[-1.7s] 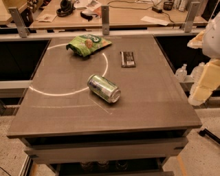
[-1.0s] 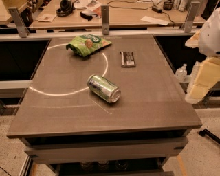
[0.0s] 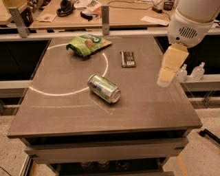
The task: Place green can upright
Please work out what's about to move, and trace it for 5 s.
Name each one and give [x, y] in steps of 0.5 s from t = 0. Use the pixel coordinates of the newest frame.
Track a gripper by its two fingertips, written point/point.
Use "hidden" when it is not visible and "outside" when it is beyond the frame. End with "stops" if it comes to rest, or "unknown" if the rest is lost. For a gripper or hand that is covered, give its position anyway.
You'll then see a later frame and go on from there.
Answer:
robot gripper: [162, 85]/[172, 41] [148, 79]/[165, 40] [140, 78]/[163, 41] [132, 79]/[161, 44] [118, 76]/[154, 44] [106, 78]/[143, 48] [94, 81]/[132, 52] [85, 85]/[123, 56] [81, 94]/[117, 64] [84, 98]/[117, 67] [86, 103]/[118, 71]

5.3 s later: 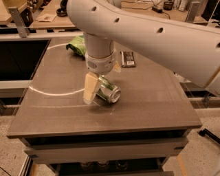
green soda can: [104, 89] [104, 89] [104, 88] [105, 86] [106, 72] [108, 56] [112, 47] [112, 46] [111, 51] [109, 63] [105, 69]
robot gripper: [87, 102]/[119, 70] [88, 100]/[116, 72] [94, 96]/[110, 77] [96, 93]/[110, 76] [96, 78]/[109, 62] [97, 62]/[109, 47] [101, 52]/[110, 39] [101, 51]/[110, 37] [100, 55]/[107, 42] [98, 65]/[104, 53] [95, 71]/[101, 59]

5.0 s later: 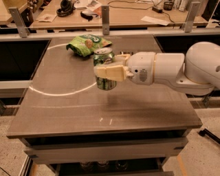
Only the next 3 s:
green soda can: [105, 69] [103, 76] [103, 86] [106, 90] [108, 93] [109, 95] [110, 97]
robot gripper: [95, 71]/[101, 59] [94, 81]/[100, 65] [94, 91]/[100, 75] [96, 95]/[104, 79] [98, 98]/[106, 82] [99, 101]/[108, 84] [100, 105]/[110, 87]

